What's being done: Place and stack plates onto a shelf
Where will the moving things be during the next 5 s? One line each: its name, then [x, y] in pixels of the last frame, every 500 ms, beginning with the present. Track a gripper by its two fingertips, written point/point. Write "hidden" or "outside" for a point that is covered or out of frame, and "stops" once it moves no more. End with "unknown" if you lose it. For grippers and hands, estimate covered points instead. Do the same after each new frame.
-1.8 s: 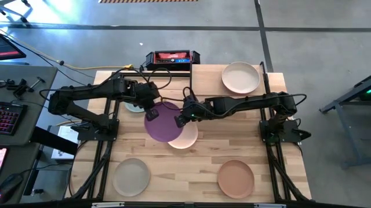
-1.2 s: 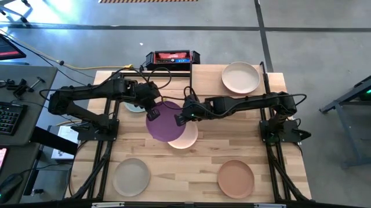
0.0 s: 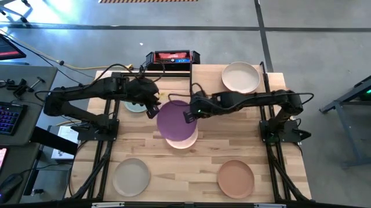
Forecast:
purple plate: [177, 121] [199, 102] [223, 77] [229, 74] [235, 70] [239, 72] [245, 73] [241, 70] [241, 76] [240, 78] [240, 80]
robot's left gripper: [159, 99]/[160, 103] [158, 93]/[159, 96] [155, 87]/[157, 90] [154, 84]/[156, 86] [153, 81]/[155, 84] [152, 74]/[154, 77] [148, 69]/[149, 73] [145, 67]/[147, 70] stops
robot's right gripper: [192, 111]/[192, 111] [216, 93]/[216, 93] [240, 71]/[240, 71] [247, 72]/[247, 72] [250, 70]/[250, 70] [249, 73]/[249, 73] [262, 79]/[262, 79] [254, 79]/[254, 79] [255, 84]/[255, 84] [253, 85]/[253, 85] [253, 86]/[255, 88]

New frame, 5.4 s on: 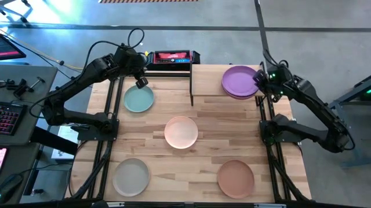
robot's right gripper: [255, 84]/[257, 86] [256, 86]/[258, 89] [256, 85]/[259, 87] [260, 83]/[263, 86] [259, 84]/[261, 86] [259, 83]/[262, 85] [239, 78]/[241, 80] [216, 85]/[217, 86] [208, 90]/[208, 90] [211, 78]/[211, 78] [219, 94]/[220, 94]

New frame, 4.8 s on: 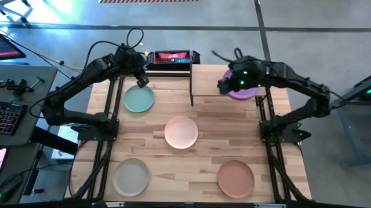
robot's left gripper: [144, 66]/[146, 69] [143, 66]/[146, 69] [144, 67]/[147, 69] [144, 67]/[147, 69] [144, 67]/[147, 69] [143, 78]/[146, 81] [141, 100]/[143, 103] [140, 109]/[142, 111] stops
robot's right gripper: [218, 86]/[219, 86] [221, 97]/[222, 97] [222, 97]/[223, 97] [228, 98]/[229, 98] [232, 93]/[233, 92] [225, 102]/[226, 101] [217, 112]/[218, 112] [215, 121]/[216, 120] [216, 126]/[216, 126] stops

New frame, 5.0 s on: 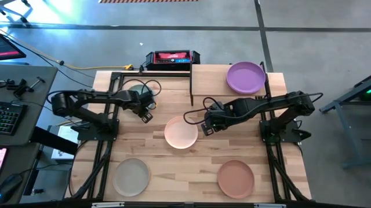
teal plate: [139, 98] [139, 98] [139, 101] [142, 103] [151, 100] [161, 101] [167, 108] [170, 116] stops
robot's left gripper: [142, 110]/[144, 112] [143, 111]/[145, 113] [143, 113]/[143, 114] [147, 116]/[147, 116] [150, 114]/[150, 114] [155, 116]/[155, 116] [154, 122]/[154, 122] [154, 126]/[154, 126] [157, 127]/[157, 127] stops
robot's right gripper: [213, 126]/[214, 126] [213, 126]/[214, 126] [213, 125]/[214, 125] [213, 125]/[214, 125] [213, 123]/[213, 122] [208, 123]/[210, 123] [197, 115]/[201, 114] [190, 105]/[194, 104] [188, 110]/[192, 109] [188, 114]/[190, 113] [189, 114]/[189, 114]

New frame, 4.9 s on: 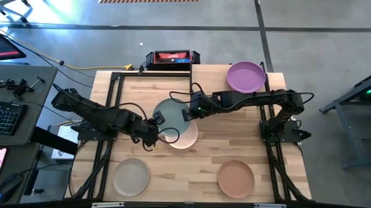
teal plate: [172, 117] [173, 118] [174, 117] [177, 110] [187, 93] [199, 79] [203, 77] [206, 76] [209, 75] stops
robot's left gripper: [157, 127]/[157, 127] [158, 126]/[157, 127] [159, 122]/[157, 126] [156, 120]/[155, 124] [154, 109]/[153, 113] [150, 95]/[151, 99] [149, 86]/[151, 90] [148, 79]/[151, 82] stops
robot's right gripper: [189, 114]/[189, 114] [189, 114]/[189, 114] [190, 112]/[190, 112] [192, 105]/[192, 105] [204, 90]/[204, 90] [217, 74]/[217, 74] [226, 66]/[226, 66] [224, 68]/[224, 68] [223, 69]/[223, 69] stops

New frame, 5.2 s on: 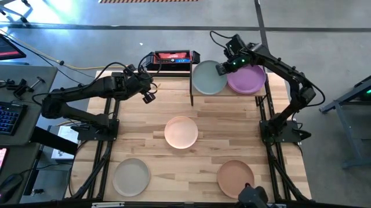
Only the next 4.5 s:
robot's left gripper: [147, 77]/[150, 81] [147, 77]/[149, 81] [147, 77]/[149, 81] [147, 77]/[149, 81] [147, 77]/[149, 81] [148, 79]/[151, 83] [148, 85]/[150, 89] [146, 101]/[148, 105] [146, 116]/[147, 120] [144, 126]/[145, 130]
robot's right gripper: [223, 71]/[223, 71] [223, 71]/[223, 71] [222, 70]/[222, 70] [222, 70]/[223, 70] [221, 68]/[224, 68] [216, 77]/[218, 77] [215, 111]/[217, 110] [218, 134]/[220, 131] [227, 155]/[228, 152] [230, 165]/[232, 159]

